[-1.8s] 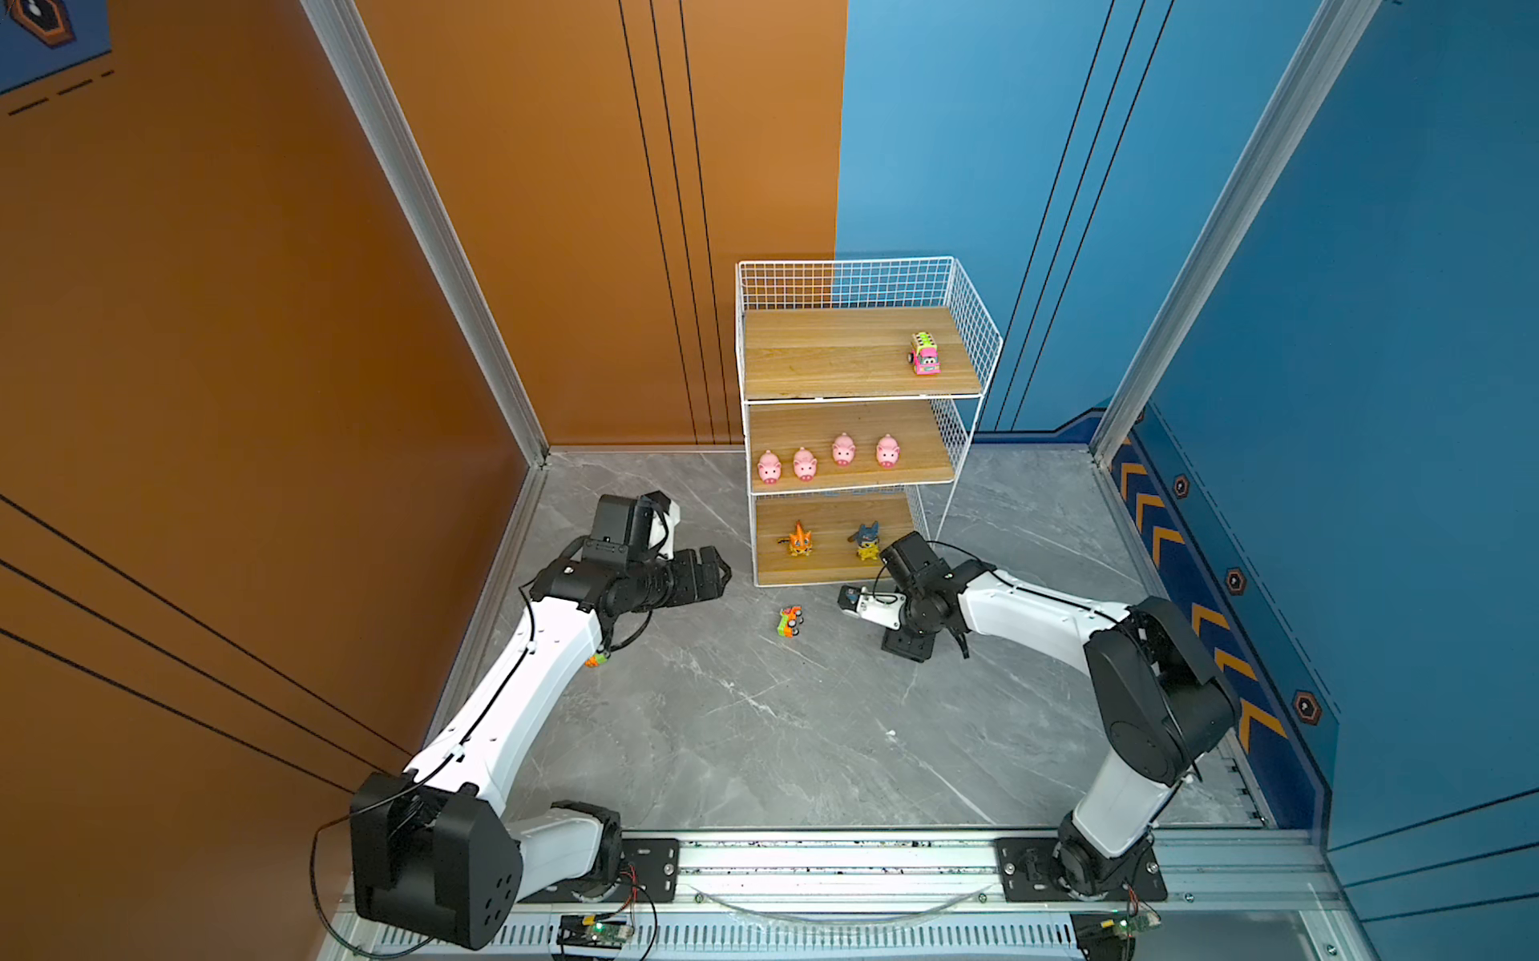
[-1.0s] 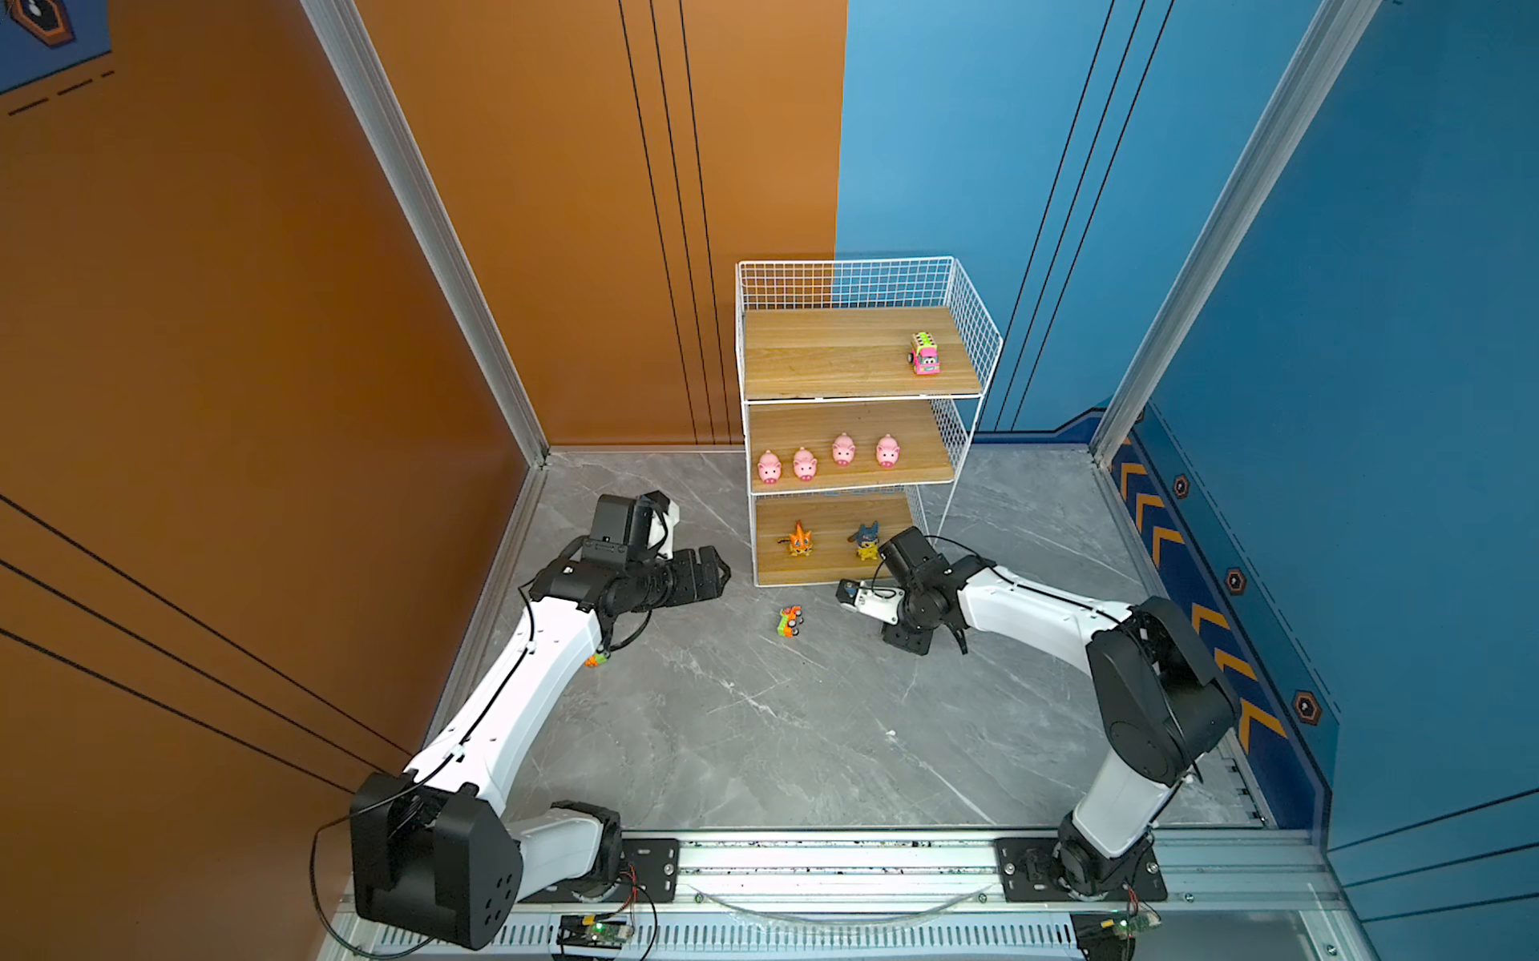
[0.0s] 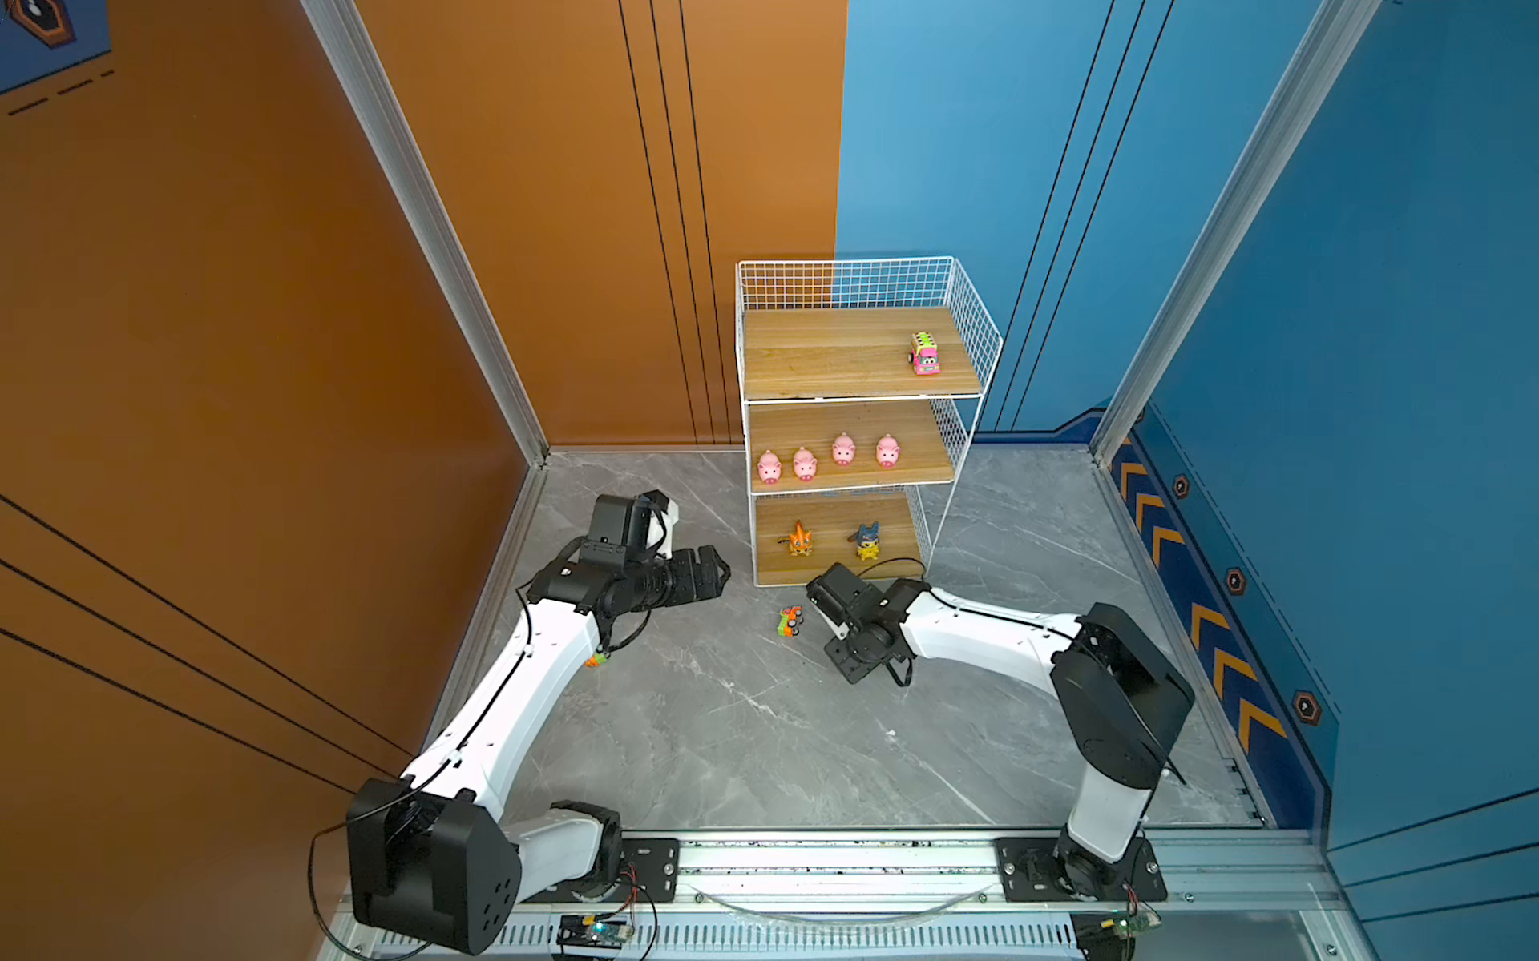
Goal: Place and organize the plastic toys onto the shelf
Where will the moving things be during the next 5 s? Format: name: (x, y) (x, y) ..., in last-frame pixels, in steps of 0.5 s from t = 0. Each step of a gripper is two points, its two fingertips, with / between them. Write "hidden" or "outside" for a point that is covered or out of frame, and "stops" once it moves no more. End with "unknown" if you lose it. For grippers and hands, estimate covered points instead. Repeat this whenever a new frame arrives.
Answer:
yellow-green toy truck: hidden hidden hidden (851, 661) (849, 663) (841, 648) (844, 531) (866, 394) (872, 357) stops
right gripper: (827, 649)/(844, 632) (821, 653)/(839, 638) (835, 664)/(857, 653) (837, 666)/(858, 654) (837, 670)/(858, 656) (829, 651)/(851, 639) (827, 533)/(854, 521) (850, 397)/(879, 387) (858, 359)/(887, 353) stops

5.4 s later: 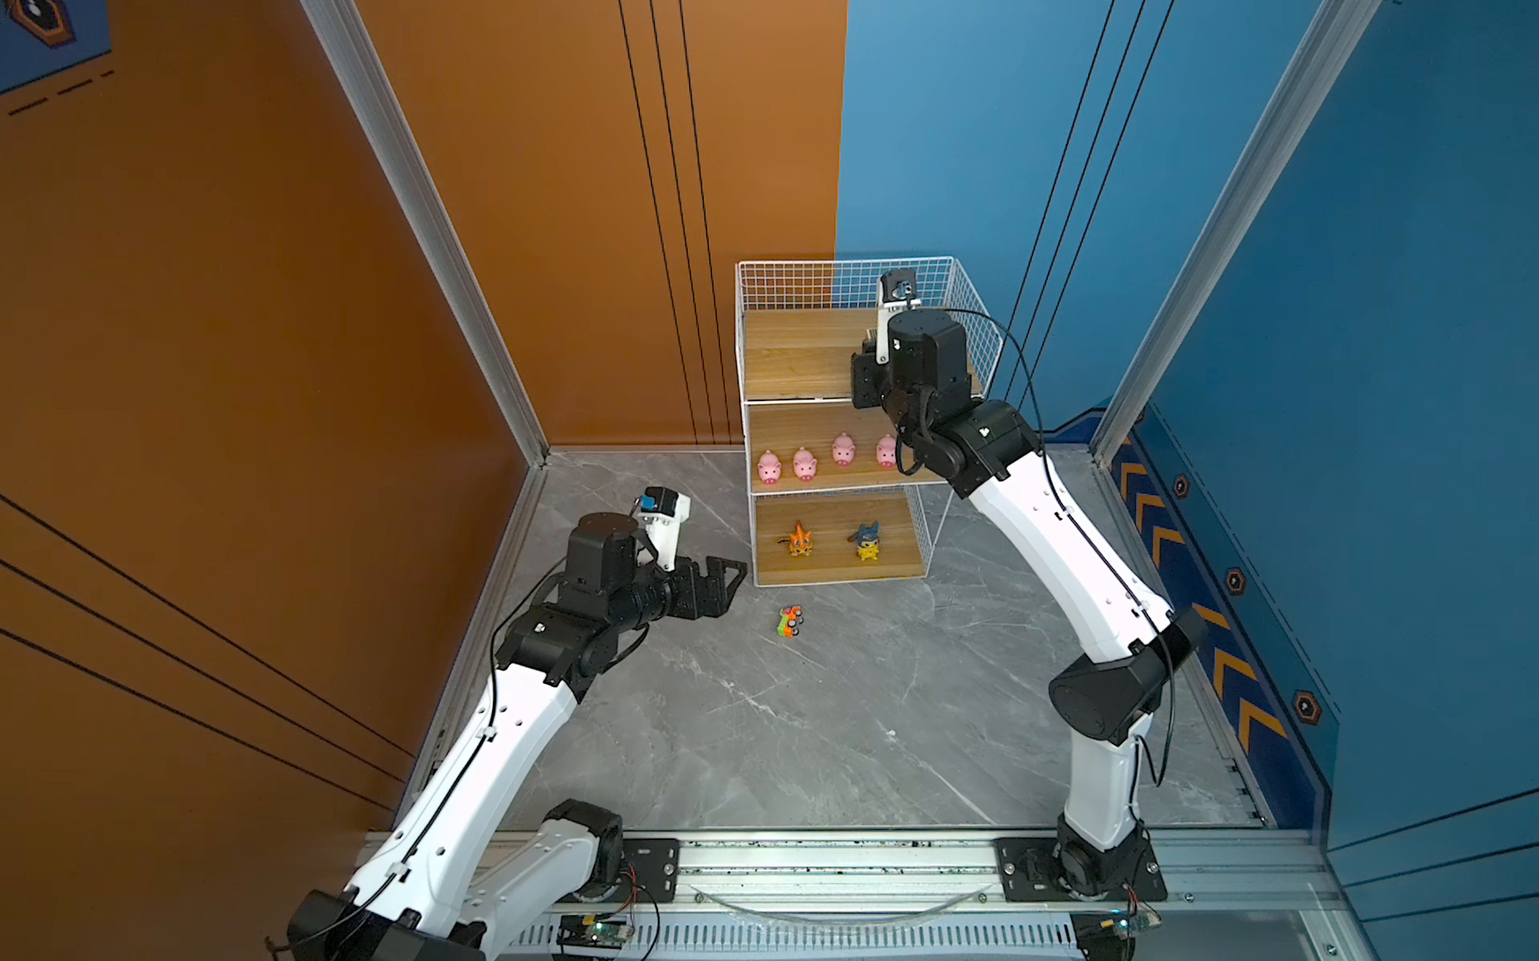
left gripper: (745, 562)/(738, 584) (745, 562)/(738, 584) (745, 562)/(738, 584) (744, 561)/(737, 582) (741, 560)/(733, 581) (733, 567)/(731, 586) (765, 620)/(760, 653) (739, 618)/(739, 650) (722, 616)/(726, 647) (713, 611)/(717, 640) (710, 610)/(715, 633)
right gripper: (858, 356)/(890, 351) (857, 353)/(892, 349) (853, 351)/(895, 347) (837, 349)/(897, 341) (844, 365)/(923, 356) (916, 550)/(981, 543) (856, 649)/(899, 639) (778, 642)/(809, 621) (732, 628)/(758, 601) (722, 622)/(748, 597) (738, 624)/(765, 600)

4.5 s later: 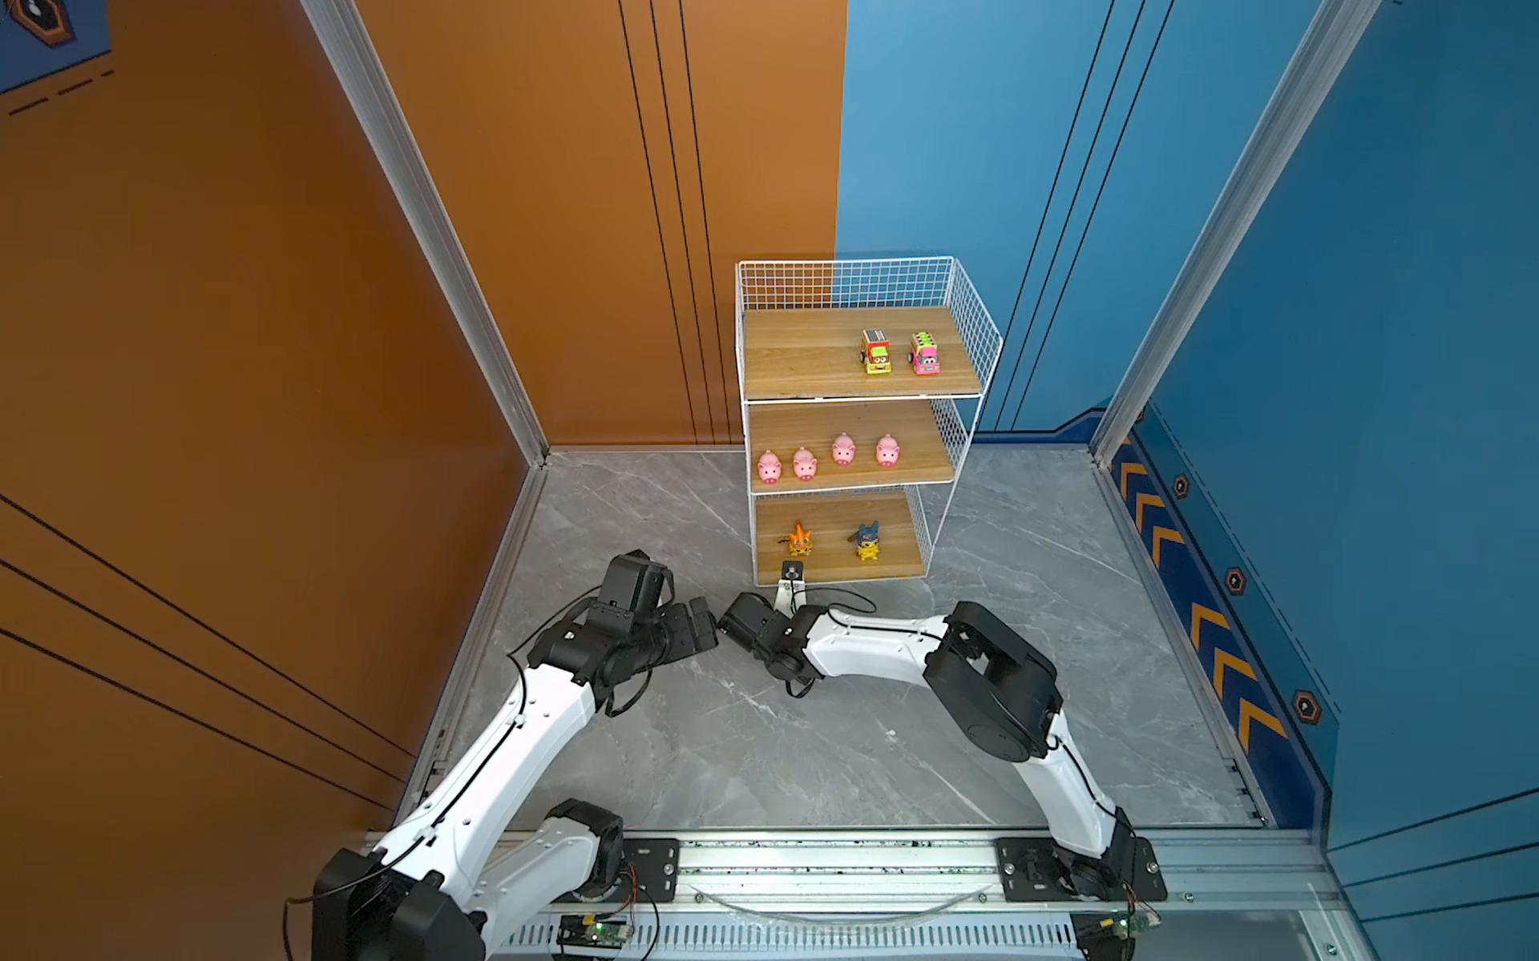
orange toy truck with lime top: hidden hidden hidden (823, 644) (818, 629) (812, 612) (802, 596) (801, 593) (801, 593) (791, 598) hidden
left gripper: (712, 610)/(717, 639) (710, 610)/(715, 633) (712, 610)/(714, 632) (712, 610)/(715, 632) (713, 610)/(716, 632) (715, 608)/(719, 630) (725, 576)/(725, 598) (716, 580)/(716, 602) (706, 577)/(708, 597) stops
right gripper: (721, 622)/(748, 598) (739, 624)/(766, 600) (803, 649)/(822, 625) (816, 645)/(844, 633) (844, 639)/(871, 627) (866, 632)/(893, 620) (832, 630)/(862, 622) (800, 615)/(827, 606) (786, 606)/(814, 597) (766, 614)/(800, 600) (748, 604)/(781, 594)

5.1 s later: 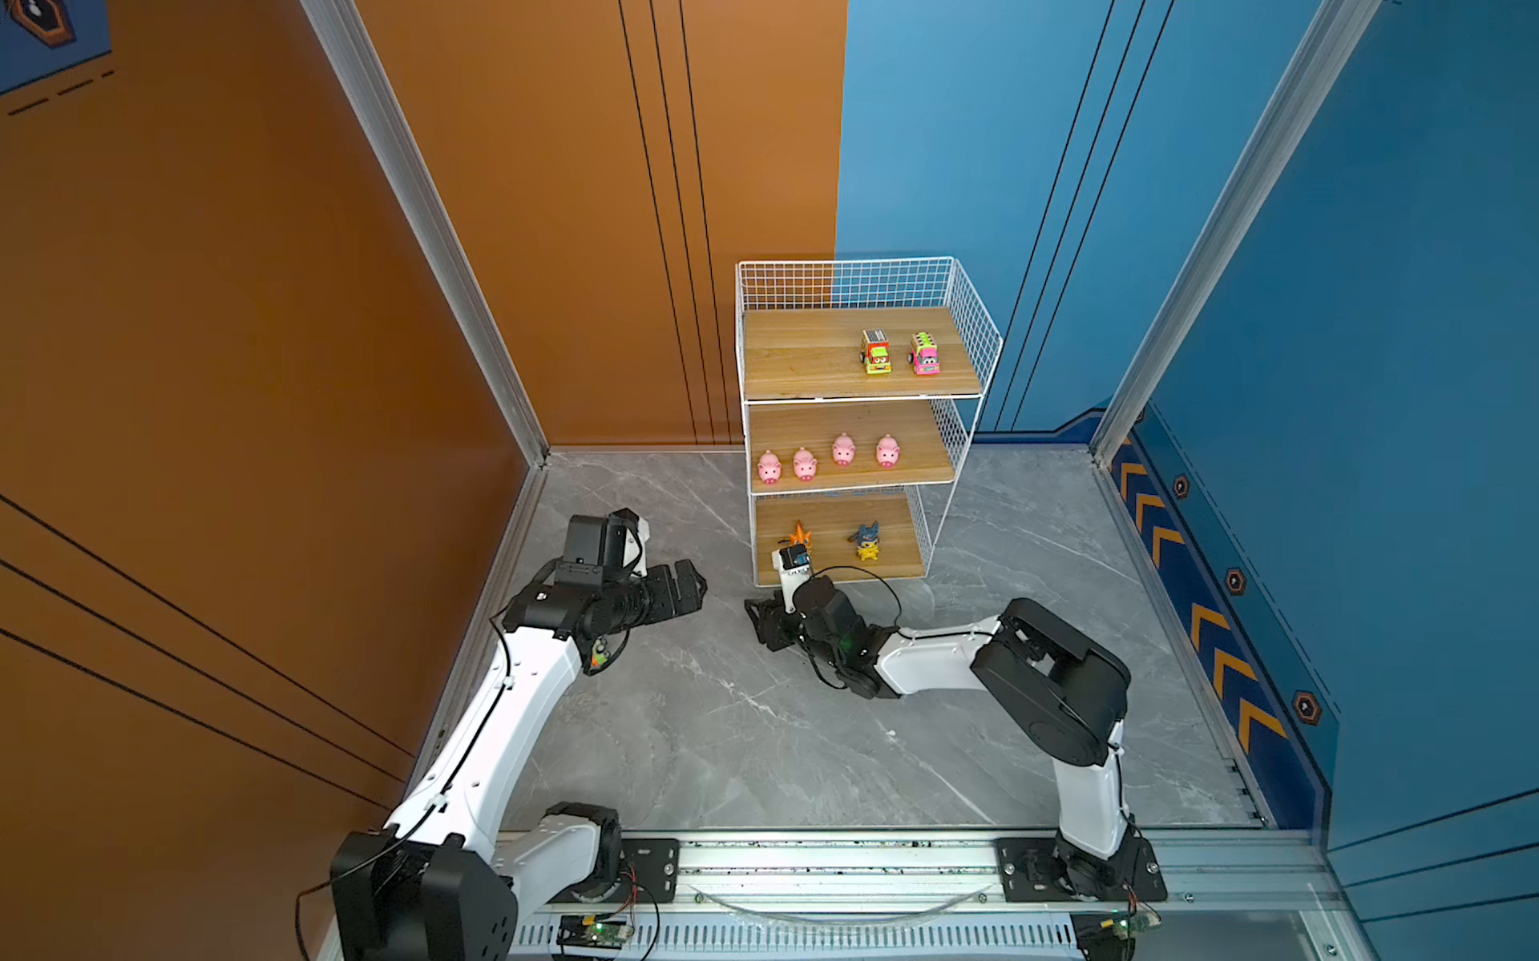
right gripper: (745, 603)/(779, 593) (786, 617)/(806, 598) (789, 627)/(803, 601) (779, 622)/(796, 598) (775, 623)/(793, 599) (770, 624)/(789, 600) (768, 617)/(787, 597) stops

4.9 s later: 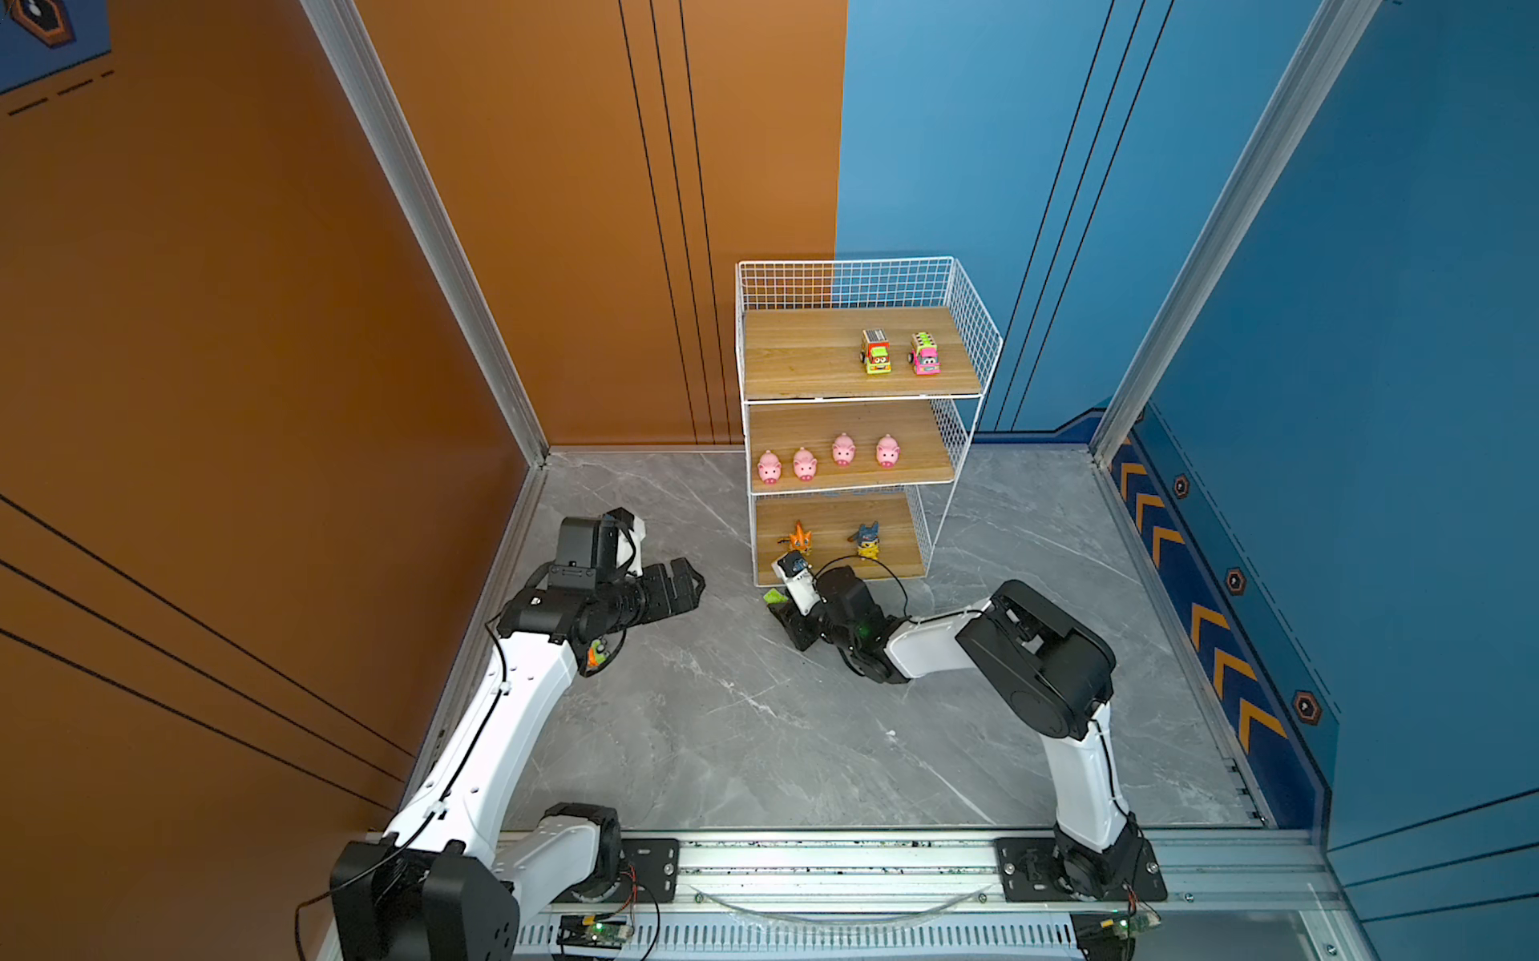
orange toy truck with lime top: (777, 601) (777, 602) (776, 602) (774, 601) (774, 601) (774, 580) (819, 461) (843, 363) (836, 348) (825, 356) (821, 360)
left gripper: (702, 574)/(702, 593) (702, 574)/(702, 593) (702, 574)/(702, 593) (702, 574)/(702, 593) (702, 574)/(702, 593) (702, 574)/(702, 591) (704, 572)/(702, 589) (731, 565)/(725, 585) stops
right gripper: (767, 608)/(789, 593) (764, 605)/(787, 592) (762, 604)/(786, 592) (765, 608)/(786, 593) (767, 608)/(786, 593) (767, 588)/(786, 576) (804, 469)/(833, 457) (827, 370)/(857, 363) (821, 353)/(850, 348) (811, 363)/(839, 358) (806, 367)/(835, 362)

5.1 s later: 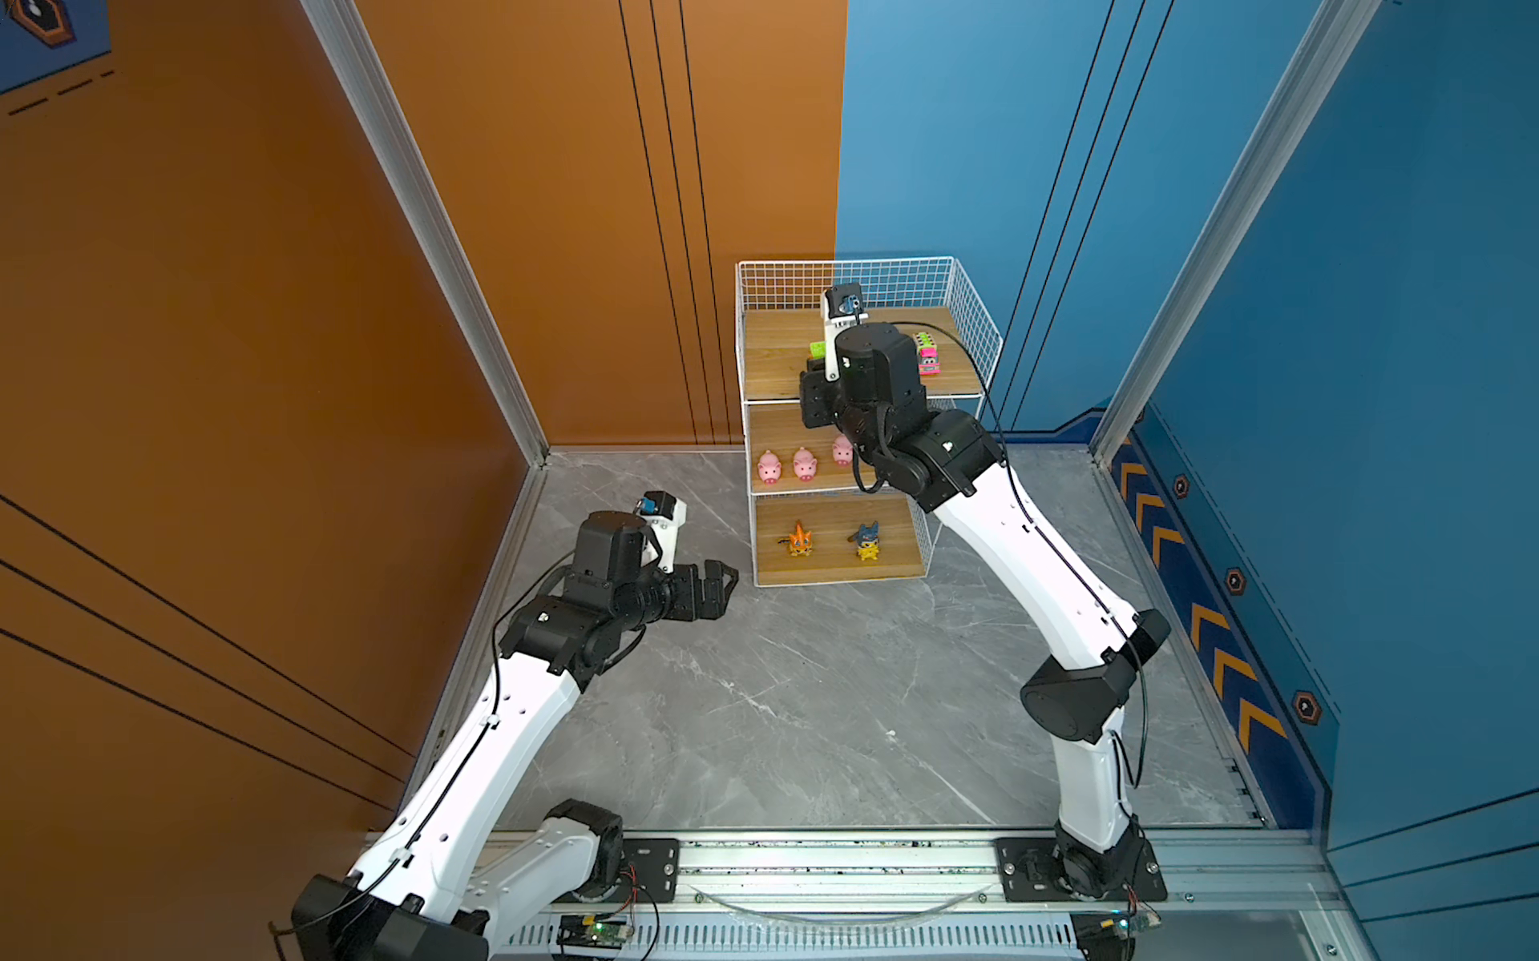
small orange and green toy car: hidden hidden hidden hidden (596, 653) (596, 653) (597, 653) (619, 653) (669, 663) stops
left gripper: (738, 567)/(733, 586) (738, 567)/(733, 586) (736, 567)/(733, 586) (719, 560)/(714, 579) (655, 558)/(664, 587) (626, 581)/(638, 609) (624, 600)/(632, 626) (653, 623)/(624, 648) (750, 623)/(743, 664) (736, 604)/(732, 645) (712, 620)/(686, 662)
right gripper: (806, 368)/(834, 363) (803, 365)/(837, 360) (801, 344)/(844, 341) (794, 344)/(863, 334) (766, 592)/(819, 570) (749, 702)/(790, 682) (759, 718)/(795, 699) (780, 706)/(824, 689) (808, 693)/(853, 678) (802, 705)/(843, 690) (774, 722)/(812, 706)

